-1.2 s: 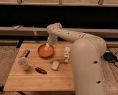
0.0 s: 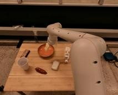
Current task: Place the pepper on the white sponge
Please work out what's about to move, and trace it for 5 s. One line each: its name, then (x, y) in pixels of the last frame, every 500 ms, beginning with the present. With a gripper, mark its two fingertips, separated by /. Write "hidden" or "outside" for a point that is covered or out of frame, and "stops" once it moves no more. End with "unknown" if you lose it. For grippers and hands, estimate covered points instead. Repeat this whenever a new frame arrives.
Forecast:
dark red pepper: (41, 71) (41, 71) (41, 71) (41, 71) (41, 71) (41, 71) (41, 71) (41, 71) (41, 71) (42, 70) (46, 65)
robot's right gripper: (55, 47)/(46, 52) (55, 47)/(46, 52) (55, 47)/(46, 52) (55, 47)/(46, 52) (55, 48)/(45, 53) (51, 54)/(42, 62) (44, 63)/(36, 74) (42, 66)/(35, 77) (43, 67)/(37, 76) (42, 69)/(41, 72) (43, 66)/(43, 67)

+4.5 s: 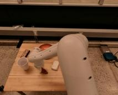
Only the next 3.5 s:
dark red pepper: (42, 70) (46, 65) (50, 61) (55, 62) (55, 64) stops
robot's right gripper: (42, 69)/(41, 72) (43, 66)/(43, 67) (49, 61)/(49, 62) (54, 62)/(53, 62) (55, 62)/(53, 65) (56, 61)/(50, 68) (57, 60)/(51, 67) (58, 60)/(52, 66)

